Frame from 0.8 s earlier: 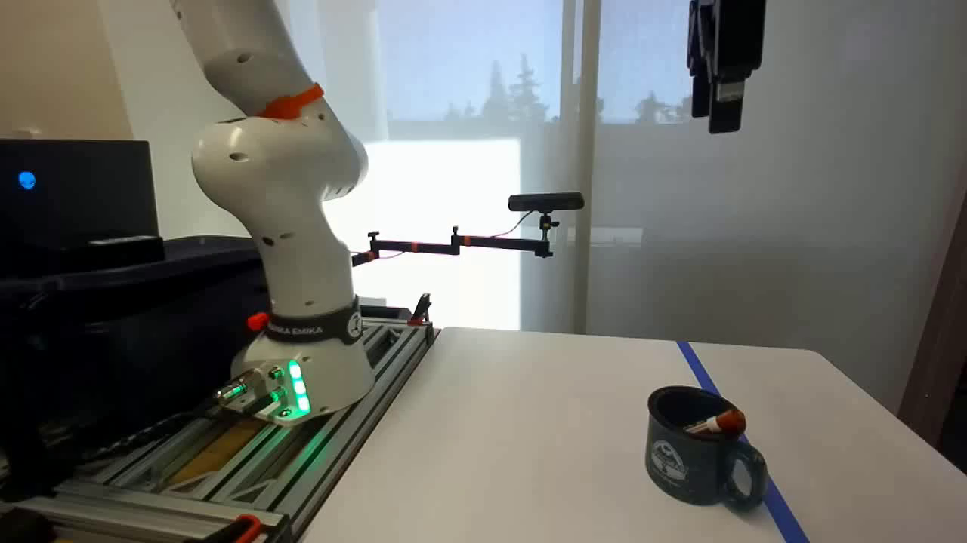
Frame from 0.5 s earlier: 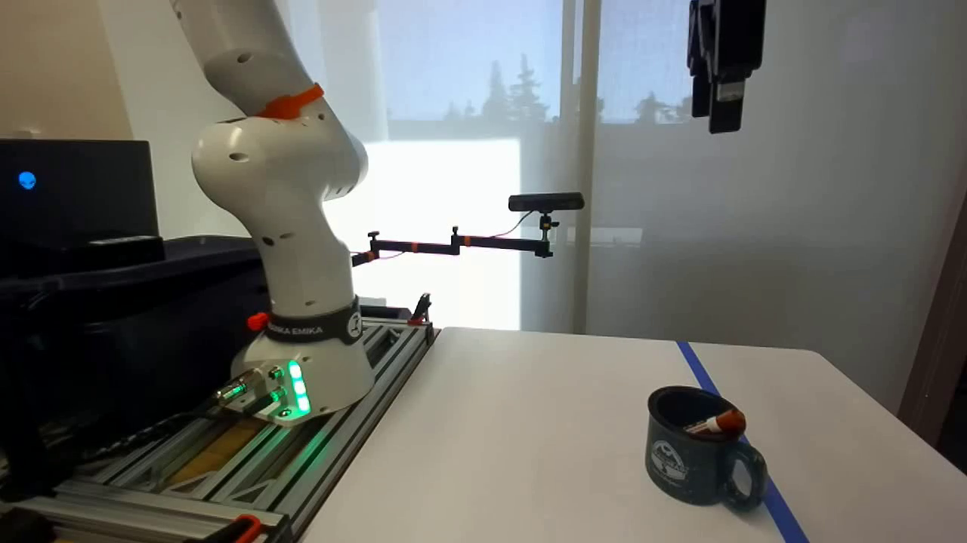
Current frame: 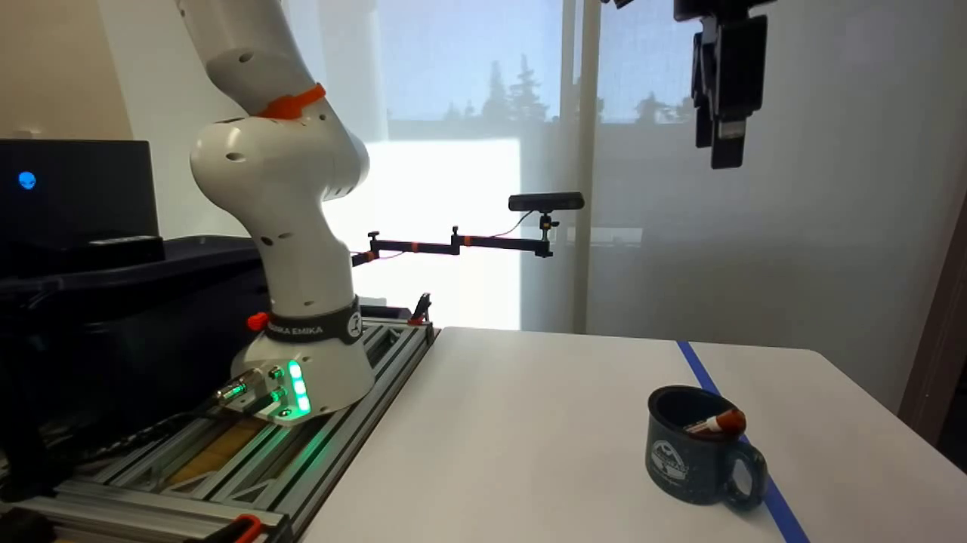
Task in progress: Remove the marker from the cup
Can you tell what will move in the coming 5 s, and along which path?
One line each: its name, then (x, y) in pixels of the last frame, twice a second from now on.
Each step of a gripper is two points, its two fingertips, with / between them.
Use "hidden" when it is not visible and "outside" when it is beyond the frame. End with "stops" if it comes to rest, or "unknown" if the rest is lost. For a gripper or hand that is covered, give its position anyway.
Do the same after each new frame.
brown and white marker: (703, 430) (703, 430) (703, 430) (703, 430) (703, 430) (703, 430) (703, 430) (703, 430) (704, 431) (695, 420) (690, 376)
gripper: (727, 169)/(708, 150) (715, 250)/(707, 221) (704, 310)/(709, 275) (687, 359)/(703, 323) (690, 395)/(706, 355) (713, 418)/(722, 385) (722, 421)/(729, 390) (730, 423)/(734, 401) (736, 429)/(738, 418) (727, 419)/(729, 410) (713, 349)/(716, 341)

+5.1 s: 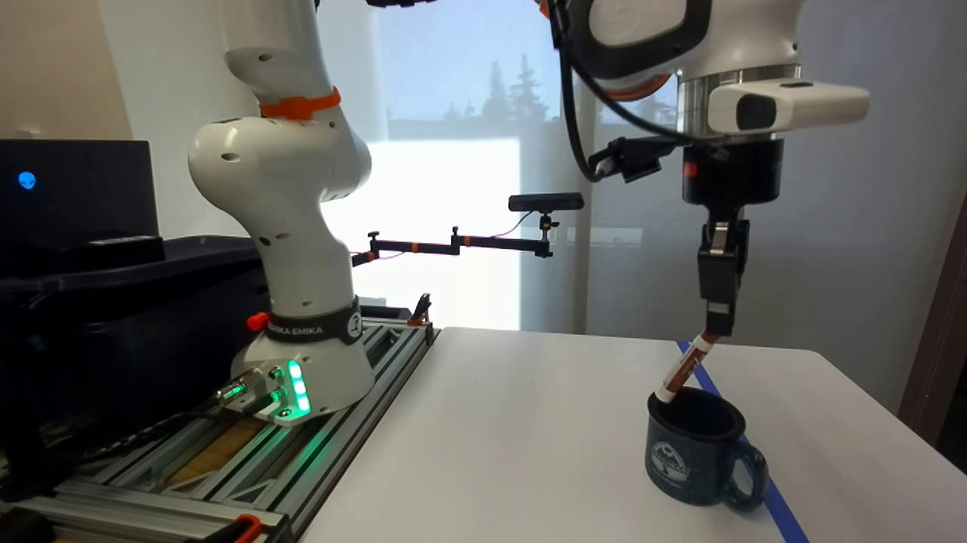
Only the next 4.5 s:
brown and white marker: (689, 362) (659, 406) (607, 466) (578, 509) (607, 533) (629, 535) (635, 531) stops
gripper: (719, 336)/(721, 329) (700, 377)/(703, 369) (633, 463)/(636, 452) (614, 519)/(616, 505) outside outside (707, 532)/(693, 488) (723, 456)/(702, 395) (657, 348)/(643, 314) (646, 330)/(633, 300)

